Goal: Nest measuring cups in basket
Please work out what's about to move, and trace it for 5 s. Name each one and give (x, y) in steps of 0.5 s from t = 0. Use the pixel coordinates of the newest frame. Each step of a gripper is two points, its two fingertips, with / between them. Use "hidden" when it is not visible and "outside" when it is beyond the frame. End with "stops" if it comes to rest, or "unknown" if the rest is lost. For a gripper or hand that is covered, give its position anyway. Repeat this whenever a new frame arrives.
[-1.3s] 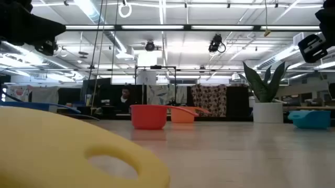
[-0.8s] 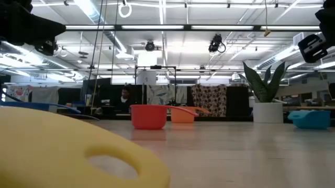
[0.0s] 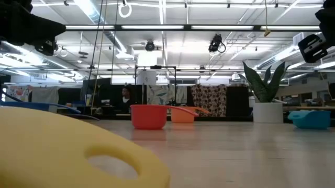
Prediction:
robot's left gripper: (64, 29)/(64, 29) (64, 29)/(64, 29) (64, 29)/(64, 29) (65, 28)/(64, 28) (69, 14)/(69, 14) outside outside outside outside outside (45, 12)/(45, 11)
robot's right gripper: (320, 16)/(318, 18) (320, 16)/(318, 18) (319, 15)/(317, 16) outside outside outside outside outside outside outside outside

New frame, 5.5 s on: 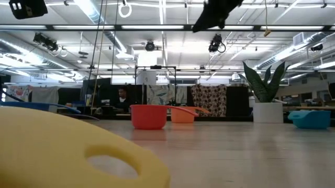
orange measuring cup: (185, 114) (185, 114) (185, 114) (185, 114) (185, 114) (185, 114) (183, 114) (180, 114) (177, 114) stops
robot's left gripper: (45, 13)/(45, 12) (45, 13)/(45, 11) (45, 13)/(45, 11) (51, 14)/(51, 13) (53, 14)/(53, 13) (55, 14)/(55, 13) (55, 14)/(55, 13) (55, 14)/(55, 13) (55, 14)/(55, 13) (55, 14)/(55, 13) (51, 15)/(51, 13)
robot's right gripper: (190, 33)/(191, 34) (175, 60)/(178, 61) (184, 73)/(186, 74) (184, 86)/(184, 86) (185, 111)/(184, 110) (182, 114)/(181, 113) (178, 111)/(178, 111) (174, 110)/(174, 110) (170, 110)/(170, 110) (170, 110)/(170, 110) (162, 98)/(162, 97)

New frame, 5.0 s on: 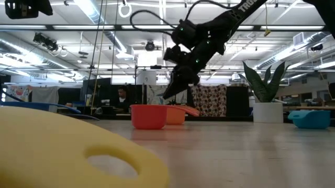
dark blue measuring cup: (24, 114) (24, 114) (24, 114) (23, 114) (20, 114) (17, 115) (27, 105) (78, 77) (140, 61) (168, 72) (174, 77)
robot's left gripper: (51, 15)/(51, 13) (39, 31)/(42, 22) (23, 65)/(28, 63) (28, 87)/(33, 90) (28, 94)/(32, 98) outside/(2, 124) (3, 121)/(3, 122) (86, 78)/(86, 78) (151, 64)/(151, 64) (177, 77)/(178, 77) (184, 84)/(185, 83)
robot's right gripper: (162, 98)/(162, 97) (165, 63)/(166, 62) (173, 33)/(175, 32) (177, 24)/(179, 24) (177, 24)/(180, 24) (179, 26)/(181, 26) (180, 25)/(183, 24) (192, 6)/(196, 6) (201, 2)/(204, 2) (212, 1)/outside outside

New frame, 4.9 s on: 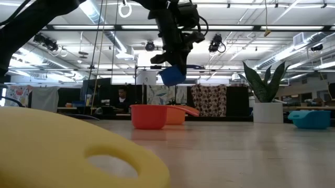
dark blue measuring cup: (174, 75) (173, 87) (172, 98) (174, 106) (177, 111) stops
robot's left gripper: (184, 78)/(185, 78) (184, 95)/(185, 95) (183, 105)/(183, 105) (179, 108)/(185, 107) (186, 94)/(192, 91) (166, 59)/(171, 55) (145, 14)/(148, 8) outside (153, 1)/outside (160, 44)/(158, 38) (160, 80)/(159, 78)

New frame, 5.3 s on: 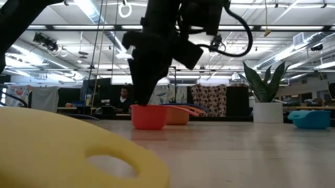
robot's left gripper: (141, 105)/(138, 106) (155, 84)/(153, 84) (163, 87)/(161, 86) (162, 87)/(161, 86) (150, 96)/(148, 95) (149, 106)/(146, 107) (154, 107)/(153, 108) (146, 113)/(144, 115) (153, 91)/(153, 93) (145, 103)/(144, 102) (148, 103)/(148, 103)

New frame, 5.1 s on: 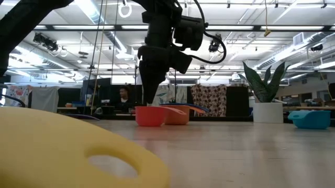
red measuring cup: (152, 115) (152, 115) (152, 115) (152, 115) (152, 115) (152, 115) (148, 114) (140, 93) (160, 76) (175, 82) (176, 95)
robot's left gripper: (149, 103)/(148, 102) (151, 104)/(150, 102) (151, 104)/(150, 102) (151, 106)/(151, 105) (151, 108)/(151, 107) (151, 114)/(151, 113) (143, 118)/(143, 118) (137, 94)/(138, 94) (175, 69)/(175, 68) (186, 76)/(187, 76) (181, 96)/(182, 96)

